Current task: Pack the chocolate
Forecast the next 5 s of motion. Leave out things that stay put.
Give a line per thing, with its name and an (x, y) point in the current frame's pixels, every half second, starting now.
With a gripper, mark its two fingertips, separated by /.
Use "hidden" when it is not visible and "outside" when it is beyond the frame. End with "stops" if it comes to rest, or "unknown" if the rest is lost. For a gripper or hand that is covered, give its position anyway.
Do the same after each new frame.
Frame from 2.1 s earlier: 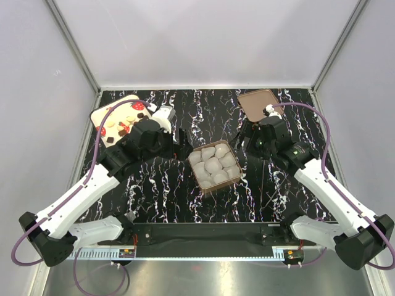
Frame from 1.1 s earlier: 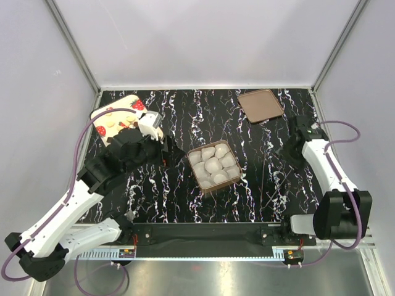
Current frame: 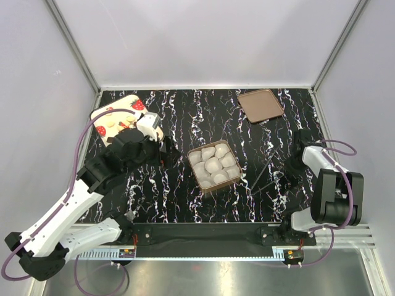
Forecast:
metal tongs: (267, 176) (269, 157) (220, 155) (171, 172) (162, 181) (168, 186) (168, 186) (168, 186) (168, 186) (167, 186) (164, 184)
robot's left gripper: (159, 148)/(181, 153) (147, 147)/(170, 149) (123, 144)/(148, 143) (111, 144)/(137, 140) (109, 143)/(135, 140) (117, 143)/(143, 140) (119, 144)/(144, 141) (138, 155)/(161, 155) (156, 182)/(178, 184) (159, 190)/(180, 191) (161, 190)/(181, 191)
robot's right gripper: (287, 175)/(287, 175) (288, 157)/(288, 157) (219, 139)/(219, 139) (178, 161)/(178, 161) (178, 171)/(178, 171) (182, 176)/(185, 177) (174, 169)/(186, 174) (186, 143)/(207, 151) (229, 139)/(251, 145) (227, 140)/(249, 144) (225, 141)/(248, 144)

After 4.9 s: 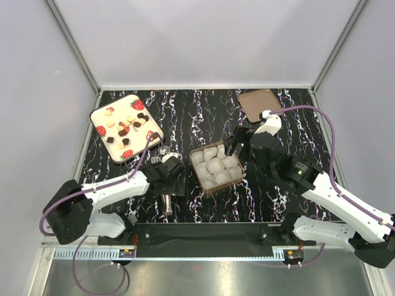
metal tongs: (164, 184) (163, 183) (168, 182) (174, 182) (174, 182) (174, 182) (174, 182) (174, 182) (172, 180) (165, 170) (156, 147)
robot's left gripper: (161, 190)/(181, 191) (160, 187)/(180, 188) (165, 183)/(184, 185) (166, 183)/(185, 185) (163, 189)/(184, 188) (167, 189)/(187, 188) (166, 190)/(186, 189) (167, 188)/(186, 186) (168, 187)/(183, 186) (164, 177)/(178, 177) (154, 158)/(168, 158)

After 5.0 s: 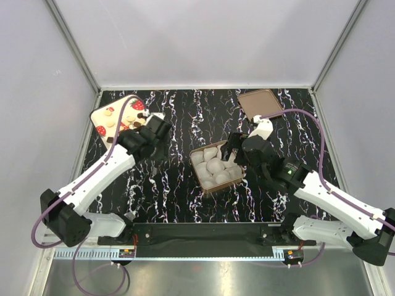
metal tongs: (156, 146) (147, 134) (150, 134) (152, 134) (152, 134) (151, 134) (151, 134) (152, 134) (175, 148) (199, 160) (206, 162)
brown oval chocolate: hidden (156, 135) hidden hidden hidden hidden hidden hidden (189, 129) (216, 143) (222, 147)
robot's left gripper: (151, 155)/(164, 155) (139, 147)/(151, 145) (144, 146)/(155, 145) (146, 147)/(157, 147) (148, 150)/(156, 149) (148, 149)/(155, 149) (148, 149)/(153, 149) (147, 143)/(152, 143) (177, 151)/(183, 152) (198, 161)/(203, 163) (203, 162)/(208, 164)
robot's right gripper: (223, 147)/(245, 150) (226, 145)/(249, 147) (226, 146)/(249, 147) (226, 145)/(249, 147) (228, 146)/(251, 147) (228, 146)/(251, 147) (228, 145)/(251, 147) (227, 146)/(250, 147) (234, 143)/(256, 146) (238, 142)/(261, 145) (238, 141)/(261, 145)

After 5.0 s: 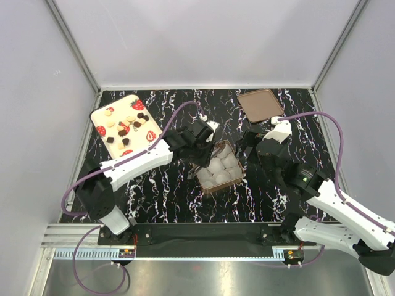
metal tongs: (207, 162) (208, 162) (209, 161) (194, 151) (151, 132) (134, 133) (130, 137) (128, 139) (128, 140) (128, 140) (145, 145)
dark chocolate piece: (126, 141) (126, 141) (126, 141) (126, 141) hidden hidden hidden hidden hidden hidden (155, 130)
robot's left gripper: (203, 162)/(208, 164) (205, 164)/(210, 166) (204, 163)/(212, 166) (202, 148)/(211, 151) (145, 137)/(155, 136) (129, 152)/(138, 150) (125, 155)/(135, 152) (125, 155)/(135, 151) (127, 155)/(135, 152) (129, 154)/(135, 152) (144, 149)/(150, 148)
robot's right gripper: (238, 141)/(261, 145) (238, 141)/(261, 145) (238, 141)/(261, 145) (239, 141)/(262, 145) (238, 144)/(260, 148) (236, 145)/(259, 148) (238, 145)/(260, 148) (238, 145)/(260, 148) (237, 145)/(260, 148) (238, 145)/(260, 148) (246, 141)/(269, 145)

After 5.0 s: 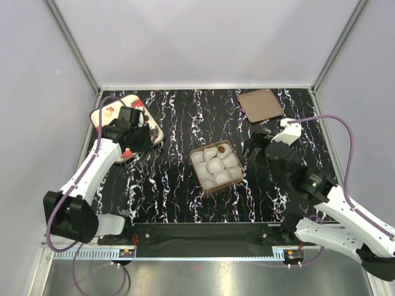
metal tongs: (147, 146) (180, 153) (195, 161) (198, 161) (198, 161) (199, 159) (190, 146) (156, 131) (122, 135) (119, 138) (120, 139)
dark chocolate piece: (155, 130) (191, 137) (208, 147) (210, 150) stops
robot's left gripper: (147, 149)/(153, 148) (183, 153)/(189, 154) (194, 162)/(200, 163) (195, 161)/(200, 163) (194, 162)/(201, 164) (194, 160)/(202, 162) (192, 151)/(202, 154) (144, 138)/(155, 137) (117, 157)/(128, 152) stops
robot's right gripper: (246, 141)/(270, 145) (247, 135)/(271, 139) (245, 134)/(270, 138) (247, 133)/(271, 138) (246, 134)/(271, 138) (250, 133)/(274, 138) (252, 134)/(276, 139) (247, 141)/(270, 145) (243, 143)/(265, 146) stops

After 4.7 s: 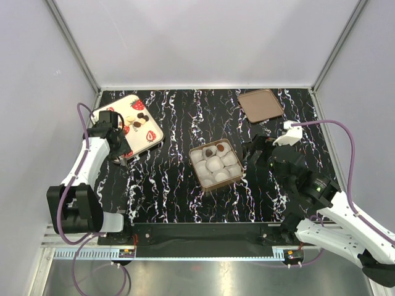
metal tongs: (119, 138) (120, 139) (121, 140) (121, 140) (134, 142) (173, 148) (188, 156) (189, 161) (189, 163) (189, 164) (190, 161)
white square chocolate: hidden hidden hidden hidden hidden (195, 132) (199, 141) (199, 148) hidden hidden hidden
robot's left gripper: (117, 158)/(126, 153) (118, 157)/(127, 154) (121, 157)/(128, 155) (123, 157)/(129, 154) (131, 148)/(136, 146) (175, 148)/(180, 149) (187, 159)/(193, 160) (185, 163)/(191, 165) (185, 165)/(191, 167) stops

